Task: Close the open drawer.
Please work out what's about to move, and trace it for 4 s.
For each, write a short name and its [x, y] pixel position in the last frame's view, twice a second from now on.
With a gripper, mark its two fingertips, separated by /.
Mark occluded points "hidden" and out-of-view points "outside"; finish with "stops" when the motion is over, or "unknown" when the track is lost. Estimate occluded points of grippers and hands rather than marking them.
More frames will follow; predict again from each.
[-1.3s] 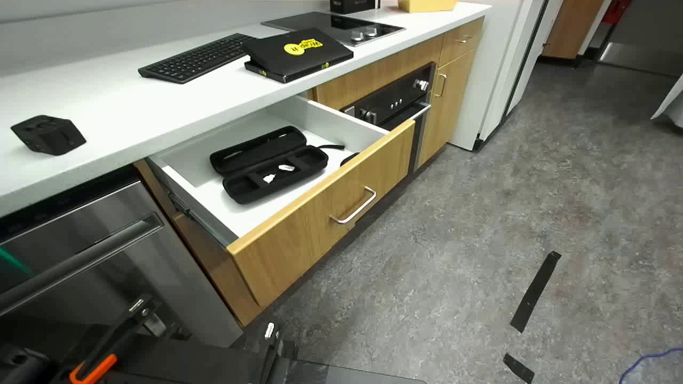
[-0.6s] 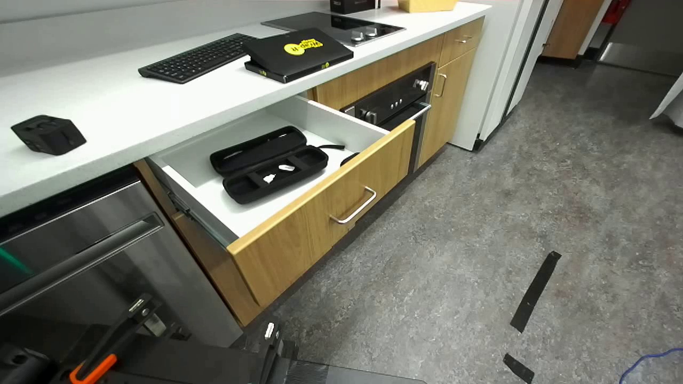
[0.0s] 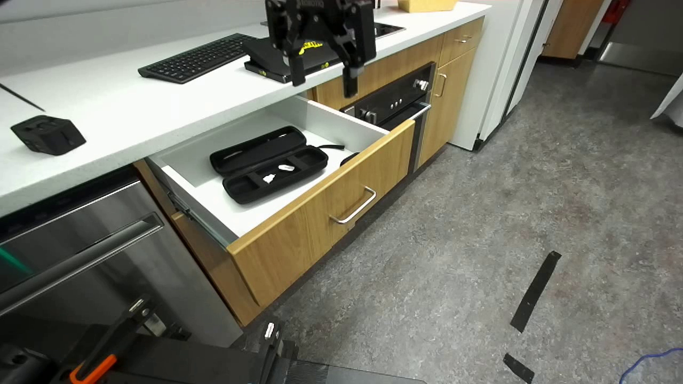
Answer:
wooden drawer with metal handle: [292, 190] [292, 190] [292, 190] [291, 189] [284, 185] [265, 173] [235, 156] [217, 145] [216, 144]
black robot gripper: [299, 83]/[350, 95] [313, 102]/[358, 122] [346, 135]/[388, 155] [378, 163]/[415, 184] [390, 177]/[420, 199] [367, 174]/[394, 194] [323, 153]/[350, 169] [286, 140]/[315, 156] [280, 142]/[309, 158]

